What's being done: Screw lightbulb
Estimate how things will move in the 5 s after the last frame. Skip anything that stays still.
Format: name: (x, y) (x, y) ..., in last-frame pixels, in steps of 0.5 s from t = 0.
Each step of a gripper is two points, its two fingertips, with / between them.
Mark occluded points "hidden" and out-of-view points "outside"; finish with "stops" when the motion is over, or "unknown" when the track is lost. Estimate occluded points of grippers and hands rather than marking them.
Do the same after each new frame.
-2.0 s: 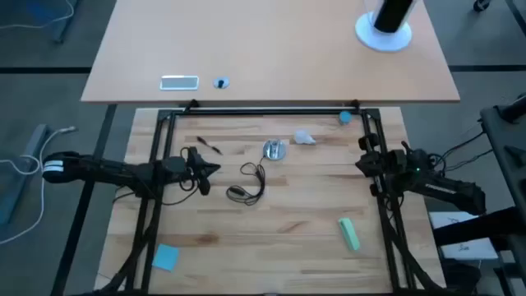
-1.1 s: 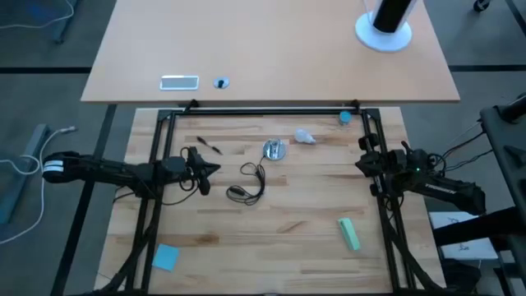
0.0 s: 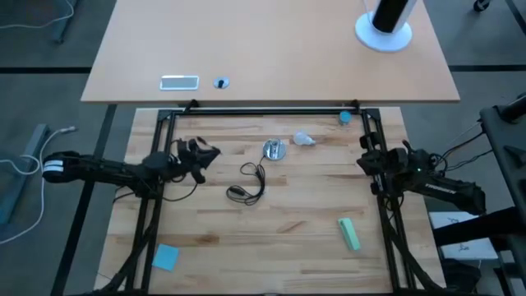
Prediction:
white lightbulb: (303, 139) (304, 137) (304, 137) (303, 138) (302, 139) (302, 138) (302, 138) (299, 137) (292, 136) (285, 135) (279, 134)
robot's left gripper: (221, 152)/(221, 152) (219, 146)/(219, 146) (219, 142)/(219, 142) (220, 144)/(220, 144) (221, 145)/(221, 145) (221, 146)/(221, 146) (222, 147)/(222, 147) (224, 149)/(224, 149) (224, 148)/(224, 148) (223, 143)/(223, 143) (228, 140)/(228, 140)
robot's right gripper: (356, 160)/(356, 160) (330, 142)/(330, 142) (308, 134)/(308, 134) (293, 135)/(293, 135) (304, 135)/(307, 129) (304, 145)/(309, 134) (302, 146)/(307, 136) (302, 141)/(305, 136) (277, 133)/(279, 129) (275, 137)/(278, 132) (272, 138)/(275, 133)

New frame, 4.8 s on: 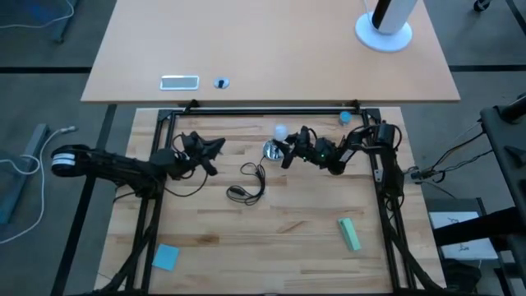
white lightbulb: (280, 134) (278, 134) (276, 135) (274, 135) (272, 135) (268, 134) (267, 136) (265, 144) stops
robot's left gripper: (225, 140)/(225, 140) (233, 142)/(233, 142) (237, 141)/(237, 141) (236, 140)/(236, 140) (239, 141)/(239, 141) (250, 134)/(250, 134) (253, 140)/(253, 141) (258, 145)/(259, 156) (265, 143)/(267, 154) stops
robot's right gripper: (274, 139)/(277, 135) (271, 136)/(274, 132) (271, 138)/(275, 133) (269, 139)/(272, 134) (268, 141)/(273, 133) (269, 141)/(272, 135) (269, 138)/(272, 133) (266, 148)/(269, 141) (263, 152)/(266, 145) (261, 154)/(265, 146) (262, 160)/(266, 151)

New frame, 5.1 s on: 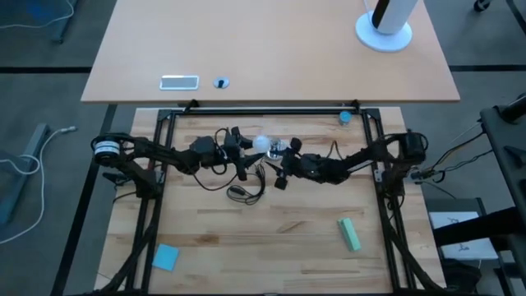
white lightbulb: (261, 145) (262, 161) (265, 165) hidden hidden hidden hidden (278, 127) (275, 130) stops
robot's left gripper: (263, 143)/(265, 153) (258, 157)/(261, 167) (260, 161)/(262, 170) (260, 164)/(262, 174) (261, 165)/(262, 175) (258, 162)/(260, 173) (258, 159)/(261, 168) (252, 159)/(254, 166) (240, 156)/(242, 161) stops
robot's right gripper: (265, 161)/(269, 152) (282, 166)/(286, 153) (275, 176)/(276, 159) (264, 176)/(265, 159) (263, 174)/(263, 160) (279, 153)/(281, 142) (286, 138)/(289, 129) (276, 135)/(278, 126) (276, 140)/(278, 130) stops

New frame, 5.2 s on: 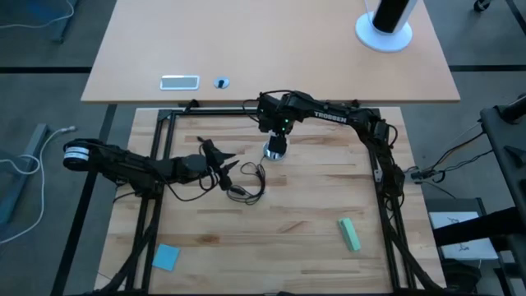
robot's left gripper: (236, 156)/(238, 161) (236, 156)/(238, 160) (236, 156)/(238, 161) (236, 156)/(238, 160) (236, 156)/(238, 161) (241, 156)/(241, 156) (256, 145)/(256, 145) (265, 144)/(265, 144) stops
robot's right gripper: (274, 143)/(276, 133) (274, 144)/(276, 132) (274, 145)/(276, 131) (274, 144)/(277, 129) (281, 139)/(284, 124) (283, 137)/(287, 129) (288, 133)/(289, 133) stops

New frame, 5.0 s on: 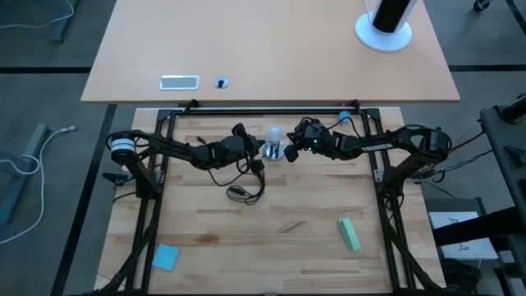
white lightbulb: (275, 136) (273, 134) (271, 132) (254, 118) (249, 131) (251, 137) (256, 141) hidden hidden hidden (249, 133)
robot's left gripper: (265, 141)/(265, 141) (265, 139)/(265, 139) (265, 139)/(265, 139) (252, 141)/(252, 141) (235, 131)/(235, 131) (219, 137)/(219, 137) (220, 141)/(220, 141) (221, 142)/(221, 142) (223, 143)/(223, 143) (225, 144)/(225, 144) (228, 142)/(228, 142)
robot's right gripper: (286, 135)/(286, 135) (283, 134)/(283, 134) (282, 138)/(282, 138) (287, 138)/(287, 138) (277, 131)/(277, 131) (262, 135)/(263, 130) (260, 143)/(260, 134) (255, 142)/(256, 134) (254, 133)/(256, 124) (256, 138)/(257, 130) (255, 138)/(256, 135)

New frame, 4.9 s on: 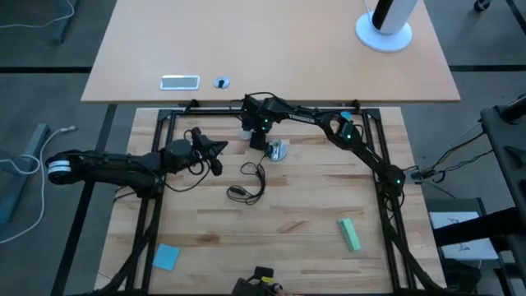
white lightbulb: (250, 134) (246, 131) (243, 127) (260, 116) (278, 122) (281, 129) (279, 137) (271, 145) (267, 145) stops
robot's left gripper: (227, 143)/(227, 143) (228, 142)/(228, 142) (225, 140)/(225, 140) (225, 145)/(225, 145) (234, 141)/(234, 141) (257, 131)/(257, 131) (263, 145)/(263, 149) (266, 143)/(267, 154) stops
robot's right gripper: (255, 139)/(256, 134) (252, 133)/(253, 130) (245, 134)/(245, 131) (260, 126)/(261, 122) (277, 134)/(278, 131) (282, 138)/(283, 135) (278, 146)/(279, 142) (271, 151)/(272, 147) (264, 152)/(265, 148) (263, 155)/(265, 148) (265, 157)/(268, 149)

